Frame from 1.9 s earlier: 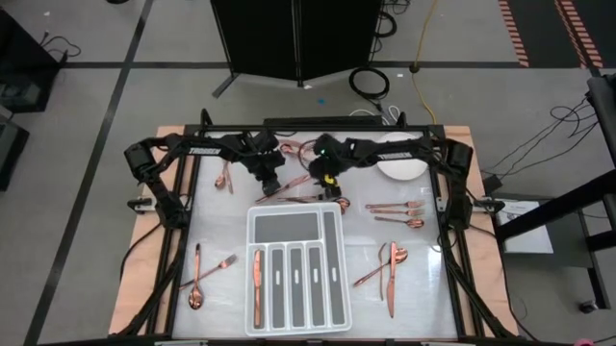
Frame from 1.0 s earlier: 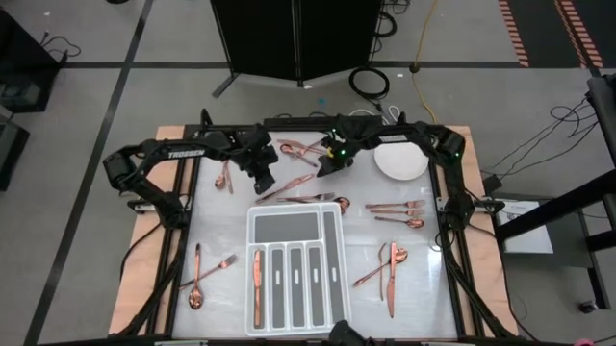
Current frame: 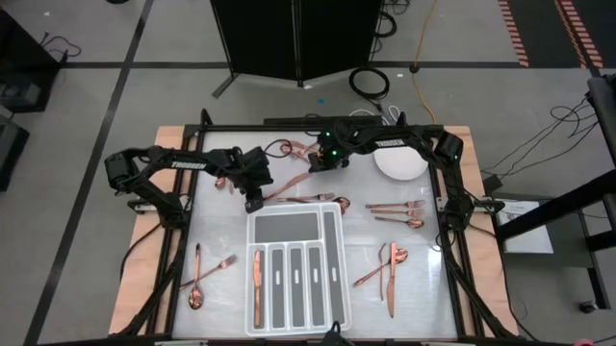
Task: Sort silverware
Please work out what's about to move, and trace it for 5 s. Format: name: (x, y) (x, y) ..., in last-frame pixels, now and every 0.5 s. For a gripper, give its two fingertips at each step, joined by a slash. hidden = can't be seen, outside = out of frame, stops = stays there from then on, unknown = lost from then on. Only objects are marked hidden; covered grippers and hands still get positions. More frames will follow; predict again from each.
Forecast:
copper knife: (283, 187) (287, 188) (286, 188) (282, 189) (278, 189) (275, 189) (274, 188) (272, 190) (271, 191) (271, 191) (268, 185)
robot's left gripper: (262, 199)/(262, 199) (261, 198)/(261, 198) (261, 198)/(261, 198) (261, 198)/(261, 198) (262, 197)/(262, 197) (263, 197)/(263, 197) (266, 185)/(267, 188) (268, 177)/(269, 180) (276, 180)/(277, 190) (279, 190)/(278, 199) (278, 186)/(278, 186)
robot's right gripper: (309, 169)/(314, 169) (309, 171)/(315, 171) (310, 180)/(315, 180) (305, 177)/(309, 177) (299, 175)/(299, 175) (295, 173)/(295, 173) (295, 170)/(295, 170) (295, 168)/(295, 168) (295, 173)/(295, 173) (293, 172)/(293, 172) (296, 168)/(296, 166)

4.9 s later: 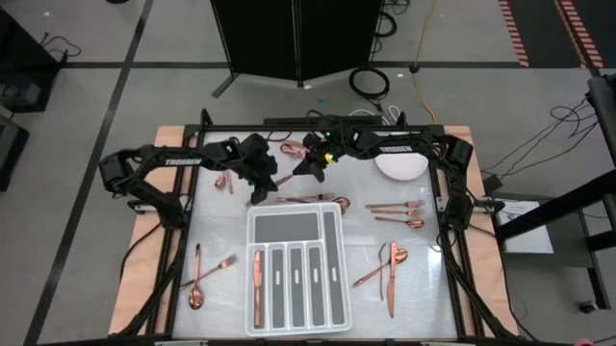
copper knife: (269, 189) (260, 158) (243, 177) (256, 240) (257, 270) (258, 288) stops
robot's left gripper: (277, 189)/(277, 190) (269, 145)/(269, 145) (250, 171)/(250, 171) (262, 236)/(262, 236) (261, 273)/(262, 273) (259, 284)/(260, 284) (258, 283)/(261, 283) (263, 271)/(270, 273) (301, 200)/(305, 207) (292, 169)/(296, 175) (262, 139)/(267, 143)
robot's right gripper: (293, 170)/(293, 169) (318, 150)/(320, 145) (319, 184)/(320, 178) (327, 216)/(326, 210) (330, 237)/(328, 231) (332, 243)/(330, 237) (334, 244)/(332, 238) (334, 243)/(331, 236) (322, 206)/(321, 199) (344, 160)/(344, 153) (339, 149)/(341, 143)

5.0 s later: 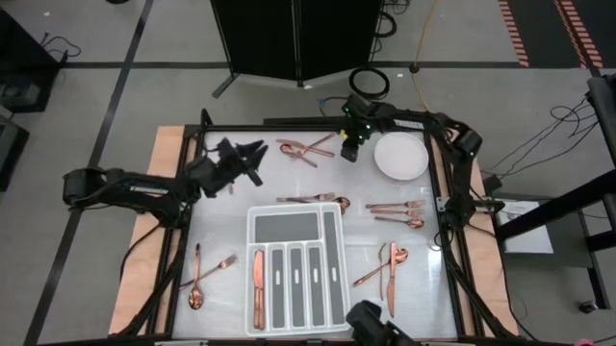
copper knife: (305, 147) (305, 147) (305, 147) (305, 147) (305, 147) (305, 147) (307, 148) (325, 156) (342, 166) stops
robot's right gripper: (340, 150)/(342, 144) (326, 157)/(329, 151) (324, 152)/(324, 152) (328, 152)/(328, 152) (326, 151)/(326, 151) (329, 155)/(329, 155) (331, 153)/(331, 153) (359, 166)/(359, 166) (372, 173)/(372, 173) (360, 164)/(360, 163) (349, 172)/(350, 166)

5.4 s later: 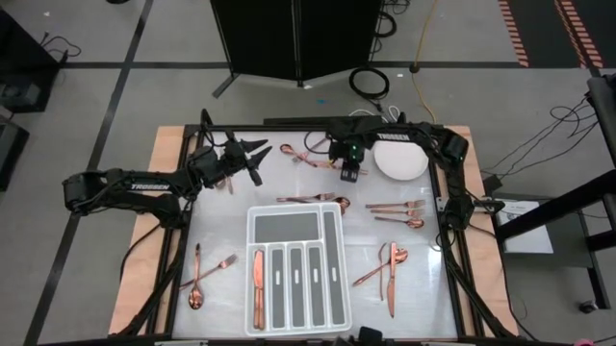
copper knife: (338, 167) (339, 168) (339, 169) (340, 169) (340, 169) (346, 172) (338, 179) (323, 198) (314, 204) (310, 208) (310, 208)
robot's left gripper: (269, 141)/(272, 147) (269, 142)/(273, 148) (269, 142)/(273, 148) (269, 142)/(273, 148) (269, 142)/(273, 148) (269, 142)/(273, 148) (269, 142)/(273, 148) (268, 147)/(270, 154) (248, 181)/(247, 189) (287, 193)/(285, 202) (302, 203)/(298, 211)
robot's right gripper: (350, 170)/(351, 166) (351, 168)/(352, 164) (348, 171)/(349, 166) (351, 175)/(352, 171) (352, 177)/(353, 175) (355, 171)/(356, 169) (348, 184)/(348, 183) (334, 205)/(333, 204) (316, 205)/(315, 203) (307, 209)/(305, 207) (306, 209)/(305, 207)

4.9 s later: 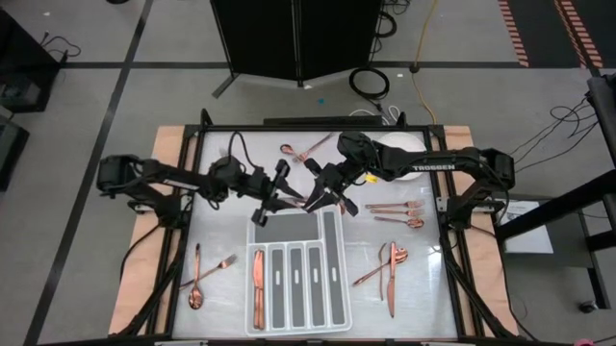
copper knife: (310, 208) (310, 208) (306, 209) (314, 226) (319, 237) (319, 237) (319, 237) (319, 237) (318, 237) (310, 242) (290, 253)
robot's left gripper: (303, 199)/(299, 207) (302, 200)/(298, 208) (305, 204)/(301, 212) (306, 215)/(306, 215) (308, 227)/(307, 228) (312, 226)/(311, 234) (312, 232)/(310, 240) (311, 232)/(308, 240) (312, 233)/(310, 238) (312, 228)/(312, 230) (286, 218)/(287, 220)
robot's right gripper: (306, 209)/(305, 207) (306, 209)/(305, 207) (300, 207)/(299, 206) (306, 209)/(305, 208) (335, 204)/(335, 203) (342, 213)/(342, 213) (341, 217)/(341, 217) (341, 221)/(341, 221) (340, 220)/(340, 220) (340, 219)/(340, 219) (339, 205)/(339, 205)

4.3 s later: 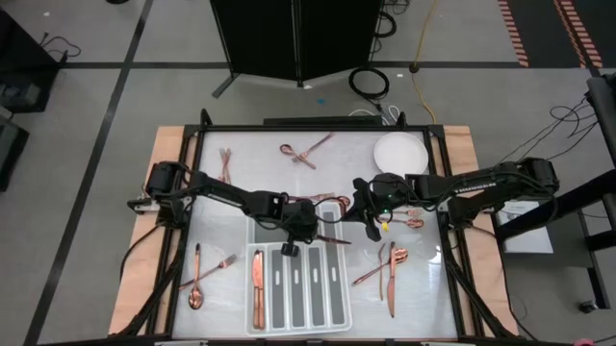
copper knife: (318, 237) (298, 248) (278, 259) (259, 270) (265, 291) (258, 286) stops
robot's left gripper: (311, 233)/(310, 236) (303, 216)/(303, 219) (266, 236)/(269, 237) (260, 275)/(263, 275) (266, 298)/(268, 298) (252, 292)/(255, 292) (255, 294)/(258, 294) (256, 294)/(260, 294) (249, 294)/(259, 295) (265, 268)/(275, 274) (318, 215)/(323, 227)
robot's right gripper: (340, 220)/(340, 220) (339, 212)/(339, 212) (339, 198)/(339, 198) (343, 214)/(343, 214) (344, 224)/(344, 224) (344, 226)/(344, 226) (345, 226)/(345, 226) (346, 226)/(346, 226) (346, 226)/(346, 226) (346, 228)/(346, 228) (354, 224)/(354, 224)

